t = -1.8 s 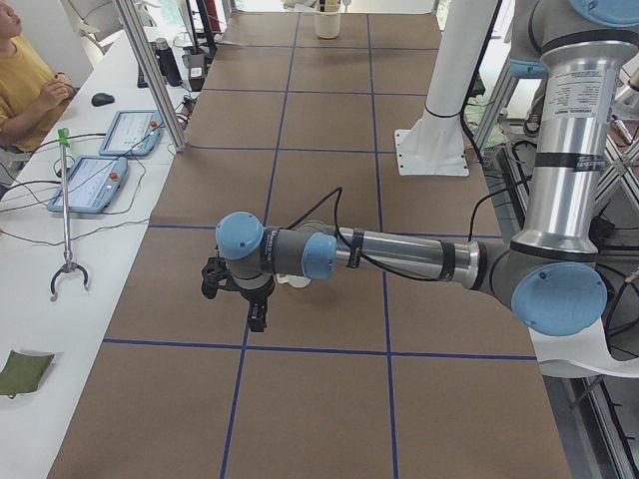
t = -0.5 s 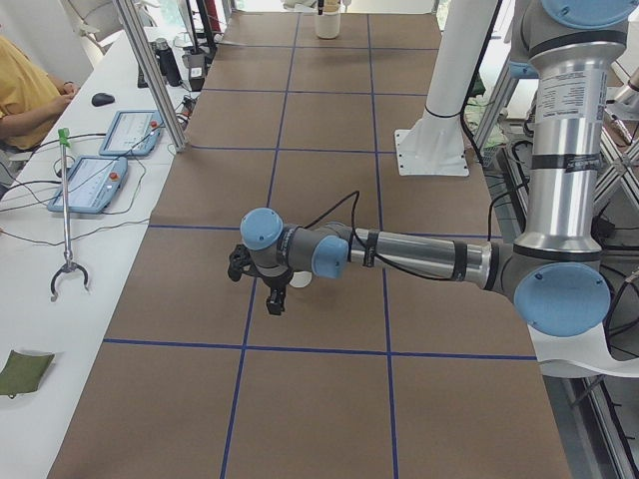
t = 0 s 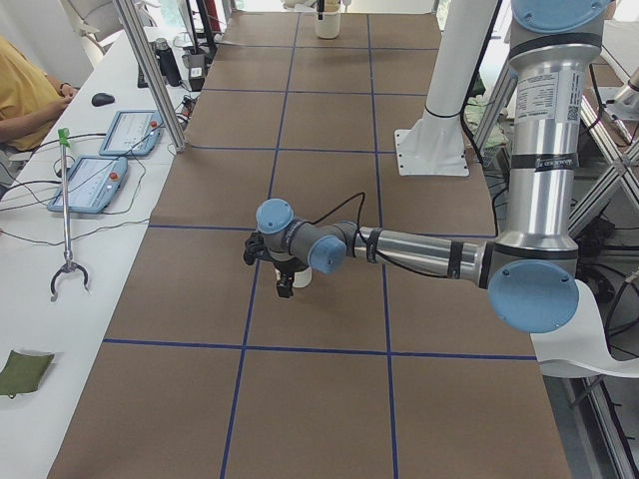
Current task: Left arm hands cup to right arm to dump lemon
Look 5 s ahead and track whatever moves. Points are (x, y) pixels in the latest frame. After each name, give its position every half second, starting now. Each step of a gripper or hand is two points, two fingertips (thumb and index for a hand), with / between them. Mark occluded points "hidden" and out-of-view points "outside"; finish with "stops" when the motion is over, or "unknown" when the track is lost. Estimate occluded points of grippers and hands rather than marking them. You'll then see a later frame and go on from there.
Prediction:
white mug: (297, 269) (294, 260) (291, 251) (288, 233) (282, 189) (275, 145) (270, 112) (267, 109) (273, 109) (280, 110) (288, 111)
robot's left gripper: (289, 293)/(298, 266) (294, 297)/(302, 271) (291, 280)/(294, 271) (283, 240)/(283, 239) (274, 189)/(274, 188) (275, 136)/(275, 135) (271, 115)/(271, 114) (271, 112)/(270, 111) (271, 113)/(270, 113) (278, 114)/(278, 113) (289, 114)/(288, 113)
robot's right gripper: (322, 19)/(320, 11) (322, 20)/(320, 12) (319, 20)/(317, 12) (314, 17)/(312, 9) (311, 17)/(307, 9) (302, 39)/(297, 31) (298, 67)/(291, 59) (300, 82)/(292, 73) (314, 101)/(305, 90) (316, 110)/(309, 98) (314, 112)/(307, 99)

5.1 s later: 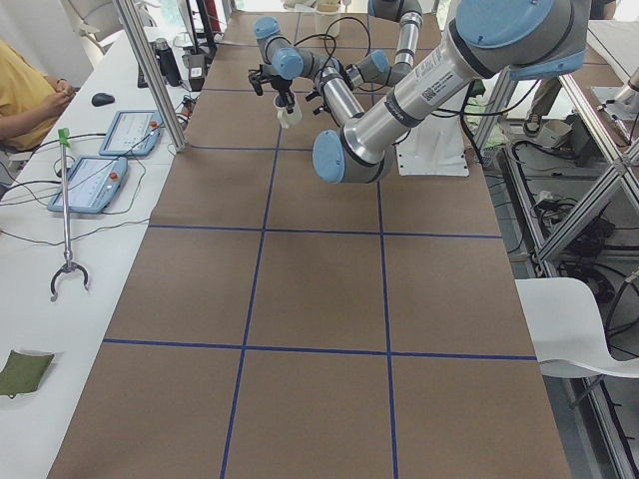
white mug: (289, 111) (293, 109) (298, 108) (302, 106) (304, 106) (306, 105) (307, 105) (307, 104) hidden hidden hidden
robot's left gripper: (290, 113)/(290, 113) (299, 111)/(299, 111) (302, 109)/(302, 109) (306, 110)/(305, 110) (310, 108)/(309, 108) (312, 108)/(311, 107) (312, 108)/(312, 107) (311, 105)/(307, 96) (297, 101)/(290, 83) (295, 110)/(287, 93) (294, 112)/(286, 96)
robot's right gripper: (314, 112)/(307, 99) (312, 112)/(305, 99) (311, 112)/(305, 99) (310, 112)/(304, 99) (309, 112)/(303, 99) (309, 113)/(303, 100) (308, 114)/(303, 101) (308, 113)/(302, 101) (301, 102)/(297, 91) (297, 79)/(293, 69) (304, 53)/(303, 46)

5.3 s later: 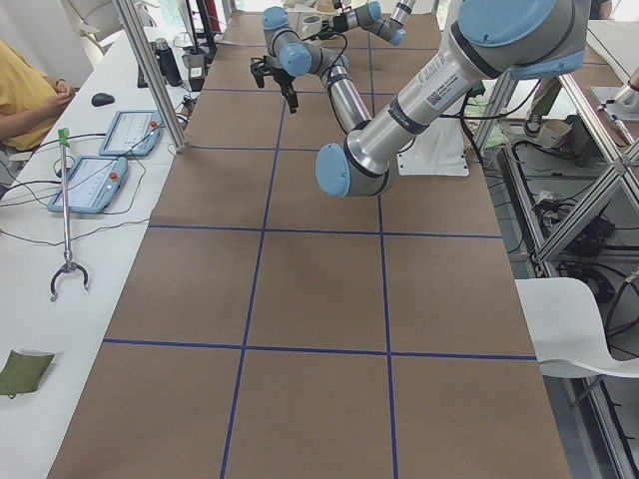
white mug: (310, 25) (315, 17) (320, 9) (323, 3) (323, 2) hidden hidden hidden hidden hidden (302, 2)
robot's left gripper: (293, 113)/(286, 97) (294, 113)/(286, 97) (294, 115)/(287, 99) (296, 116)/(288, 100) (294, 116)/(287, 99) (289, 113)/(282, 97) (282, 110)/(276, 93) (276, 104)/(270, 86) (275, 103)/(269, 86) (273, 106)/(268, 89) (264, 108)/(260, 91)
robot's right gripper: (312, 35)/(311, 29) (321, 21)/(321, 20) (322, 9)/(323, 11) outside/(321, 5) outside/(320, 3) outside/(321, 2) outside/(323, 0) outside outside outside/(303, 2) (270, 9)/(276, 22)

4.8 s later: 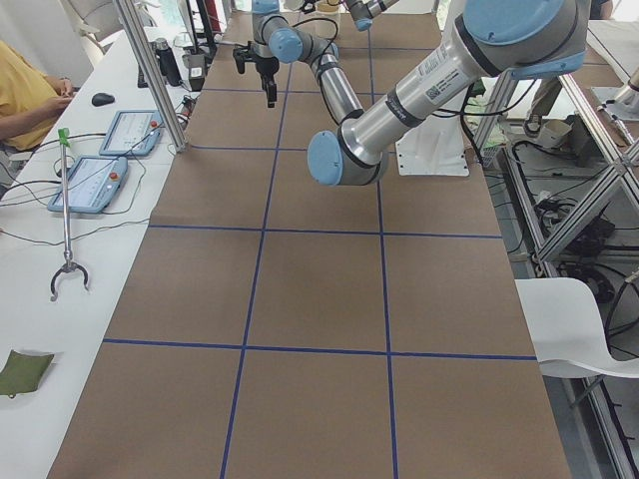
white mug: (302, 2) hidden (268, 75) (274, 84) (282, 95) stops
robot's left gripper: (269, 108)/(265, 91) (260, 110)/(256, 93) (261, 99)/(257, 82) (273, 92)/(268, 76) (282, 93)/(277, 77) (289, 96)/(285, 84) (290, 96)/(286, 87) (290, 97)/(287, 89) stops
robot's right gripper: outside/(289, 12) (260, 28)/(265, 36) (263, 74)/(265, 70) (275, 100)/(276, 90) (280, 105)/(281, 94) stops

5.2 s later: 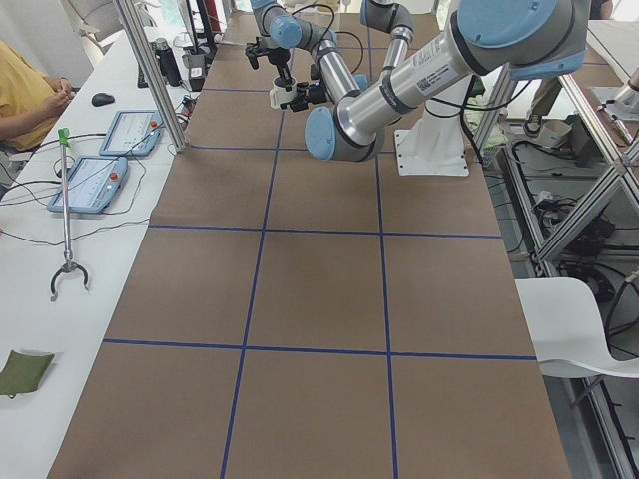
white mug: (283, 94) (276, 88) (270, 88) (268, 146) (271, 194) (281, 231) (292, 268) (295, 278) stops
robot's left gripper: (289, 92)/(289, 91) (285, 83)/(285, 82) (276, 83)/(275, 83) (274, 135)/(274, 134) (268, 205)/(268, 204) (284, 256)/(284, 256) (293, 273)/(293, 271) (285, 271)/(294, 247) (257, 275)/(265, 246) (244, 297)/(254, 266) (247, 311)/(255, 278)
robot's right gripper: (281, 105)/(283, 92) (285, 109)/(286, 96) (285, 112)/(286, 99) (268, 98)/(268, 84) (262, 66)/(261, 56) (273, 40)/(271, 32) (277, 39)/(275, 32) (284, 31)/(283, 25) (293, 22)/(290, 17) (300, 10)/(296, 4) (313, 6)/outside

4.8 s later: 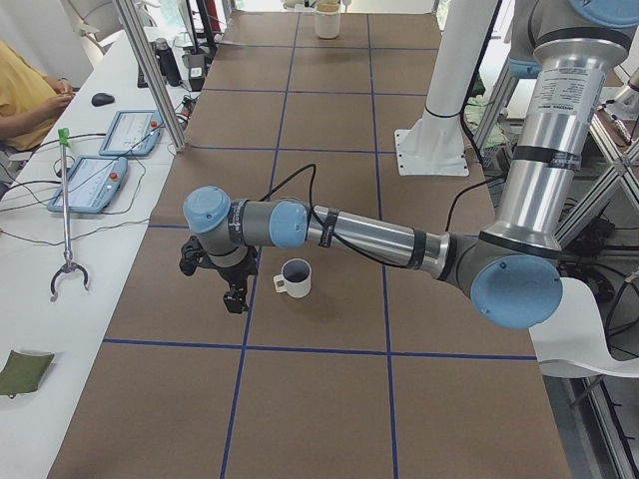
human hand on the left: (67, 95)/(73, 98) (66, 94)/(72, 98) (66, 94)/(72, 98) (65, 95)/(71, 99) (64, 94)/(70, 100) (62, 94)/(68, 101) (62, 96)/(68, 103) (65, 106)/(71, 108) (68, 116)/(74, 112) (70, 123)/(76, 116) (70, 123)/(76, 116)
robot's left gripper: (245, 308)/(254, 275) (248, 309)/(257, 276) (253, 307)/(261, 275) (255, 305)/(265, 272) (256, 298)/(266, 266) (264, 302)/(273, 269) (274, 331)/(279, 297) (275, 334)/(279, 300) (275, 328)/(278, 293) (272, 324)/(276, 290) (271, 322)/(276, 288)
robot's right gripper: (307, 7)/outside (316, 6)/outside (318, 9)/(315, 3) (316, 12)/(311, 5) (318, 9)/(313, 2) (325, 7)/(320, 0) (325, 12)/(321, 5) stops

